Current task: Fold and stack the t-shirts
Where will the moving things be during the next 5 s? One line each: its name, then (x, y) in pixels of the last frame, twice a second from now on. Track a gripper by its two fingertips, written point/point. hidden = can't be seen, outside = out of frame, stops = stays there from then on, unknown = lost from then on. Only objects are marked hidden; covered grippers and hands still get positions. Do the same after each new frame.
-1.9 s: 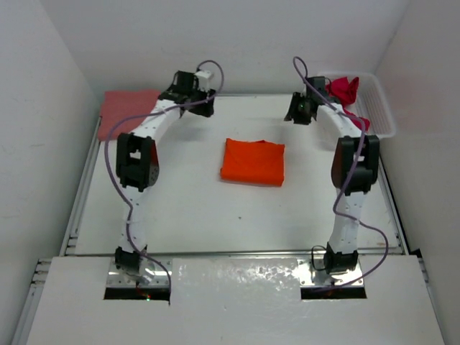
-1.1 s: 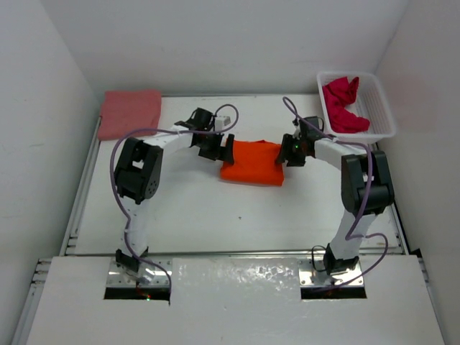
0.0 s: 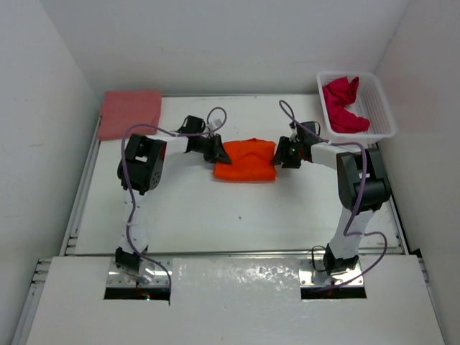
orange t-shirt: (245, 160) (212, 126) (185, 108) (149, 96) (133, 97) (132, 103) (126, 104) (121, 105) (121, 105) (123, 106) (126, 108)
robot's left gripper: (230, 163)/(230, 163) (197, 122)/(198, 122) (169, 100)/(169, 100) (127, 94)/(128, 94) (122, 92)/(122, 92) (103, 109)/(113, 109) (93, 91)/(104, 91) (147, 94)/(162, 105) (141, 101)/(155, 110) (150, 107)/(152, 108) (151, 110)/(151, 110)
robot's right gripper: (273, 162)/(281, 165) (283, 161)/(292, 163) (285, 164)/(295, 166) (287, 164)/(298, 166) (289, 163)/(299, 165) (289, 157)/(300, 158) (288, 149)/(298, 151) (286, 153)/(297, 154) (287, 155)/(297, 157) stops

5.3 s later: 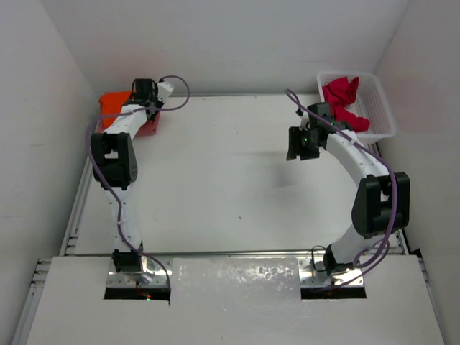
crimson t-shirt: (343, 106) (343, 106) (343, 106) (343, 106) (337, 86) (328, 55) (243, 147) (229, 166) (224, 172) (224, 172) (220, 178)
robot's left gripper: (149, 113)/(149, 113) (143, 119)/(159, 133) (88, 86)/(113, 91) (108, 101)/(133, 107) (122, 110)/(144, 119) (119, 97)/(144, 104) (123, 100)/(148, 108) (139, 150)/(158, 158) (126, 156)/(148, 159) (118, 158)/(140, 160) (117, 155)/(139, 157)
robot's right gripper: (288, 156)/(299, 157) (288, 156)/(300, 157) (315, 92)/(328, 98) (333, 98)/(342, 112) (339, 98)/(339, 98) (362, 14)/(362, 14) (254, 107)/(269, 111) (238, 175)/(242, 172) (192, 205)/(198, 189) (188, 198)/(189, 196) (183, 193)/(183, 193)

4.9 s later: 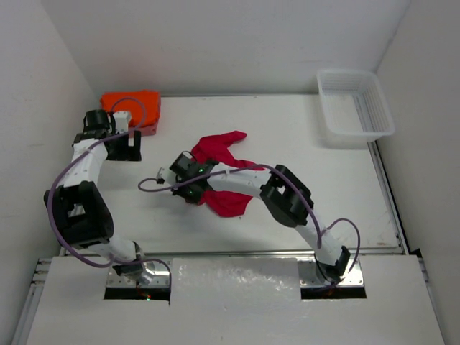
crimson t-shirt: (224, 174) (210, 189) (211, 196) (213, 200) (223, 195) (232, 184) (231, 166) stops
robot's left gripper: (118, 158)/(139, 160) (115, 139)/(137, 141) (134, 123)/(155, 131) (188, 152)/(203, 165) (189, 163)/(189, 163) (161, 177)/(169, 185) (149, 159)/(159, 168) (159, 159)/(169, 168) (165, 170)/(173, 176) (165, 172)/(172, 176) (158, 162)/(165, 174)
robot's right gripper: (189, 200)/(189, 200) (241, 94)/(241, 94) (272, 118)/(284, 117) (247, 208)/(261, 203) (249, 193)/(249, 193) (288, 135)/(288, 135) (275, 115)/(292, 119) (274, 180)/(289, 181) (265, 208)/(281, 207) (269, 204)/(270, 204) (267, 204)/(267, 204)

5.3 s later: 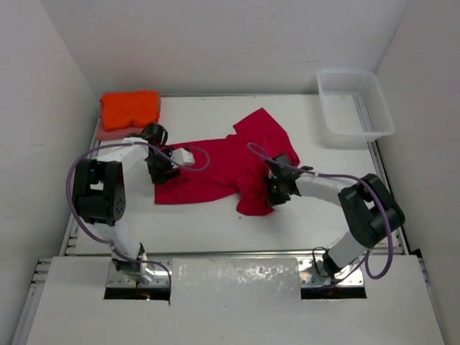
crimson t-shirt: (230, 165) (229, 165) (225, 158) (244, 63) (241, 114) (234, 196) (231, 162) (231, 115) (238, 76) (245, 145) (240, 157)
robot's left gripper: (161, 171)/(163, 182) (163, 173)/(163, 179) (163, 142)/(163, 142) (135, 13)/(135, 13) (152, 149)/(152, 149) (146, 206)/(146, 206) (146, 199)/(146, 199) (144, 60)/(144, 60) (142, 65)/(142, 65) (153, 171)/(153, 171) (152, 190)/(152, 190)
robot's right gripper: (267, 204)/(267, 204) (267, 204)/(267, 204) (276, 169)/(276, 169) (342, 37)/(342, 37) (308, 178)/(308, 178) (303, 217)/(303, 217) (299, 199)/(299, 199) (312, 55)/(312, 55) (326, 76)/(326, 76) (306, 186)/(306, 186) (300, 192)/(300, 192)

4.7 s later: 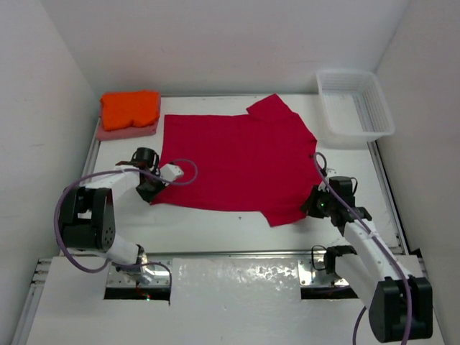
crimson t-shirt: (241, 160) (240, 154) (240, 146) (240, 156) (239, 161) (239, 152) (240, 148) (240, 148) (240, 148) (239, 154) (236, 177)
robot's left gripper: (152, 199)/(152, 199) (155, 167)/(155, 167) (154, 159)/(154, 159) (152, 172)/(152, 172) (150, 209)/(150, 209) (156, 177)/(156, 177) (157, 168)/(157, 168) (144, 154)/(153, 158) (155, 178)/(167, 180) (168, 174)/(168, 174) (146, 210)/(146, 210)
robot's right gripper: (300, 206)/(300, 206) (298, 180)/(298, 180) (298, 159)/(298, 159) (301, 165)/(301, 165) (304, 207)/(304, 207) (300, 164)/(300, 164) (303, 155)/(303, 155) (305, 143)/(319, 146) (309, 176)/(324, 182) (309, 180)/(309, 180) (313, 228)/(313, 228)

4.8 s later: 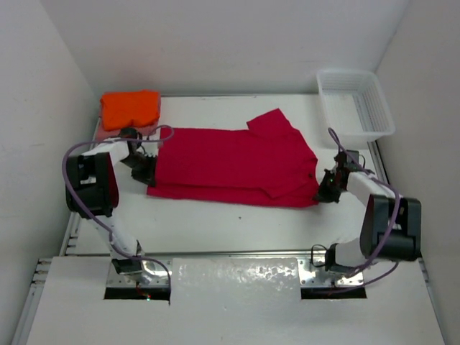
crimson t-shirt: (238, 163) (233, 194) (233, 195) (233, 195) (233, 195) (233, 195) (233, 198) (232, 207) (233, 212) (232, 207) (229, 195)
robot's left gripper: (155, 187)/(155, 187) (136, 219)/(145, 224) (132, 132)/(143, 138) (142, 146)/(155, 147) (143, 160)/(156, 159) (154, 157)/(158, 157) (158, 163)/(158, 163) (148, 184)/(148, 184) (147, 191)/(147, 191) (144, 162)/(144, 162) (145, 158)/(145, 158)
robot's right gripper: (314, 199)/(314, 199) (311, 229)/(325, 239) (321, 181)/(332, 187) (283, 113)/(295, 117) (261, 133)/(272, 135) (268, 137)/(269, 137) (276, 150)/(276, 150) (296, 185)/(296, 185) (296, 212)/(296, 212) (292, 165)/(292, 165) (296, 159)/(296, 159)

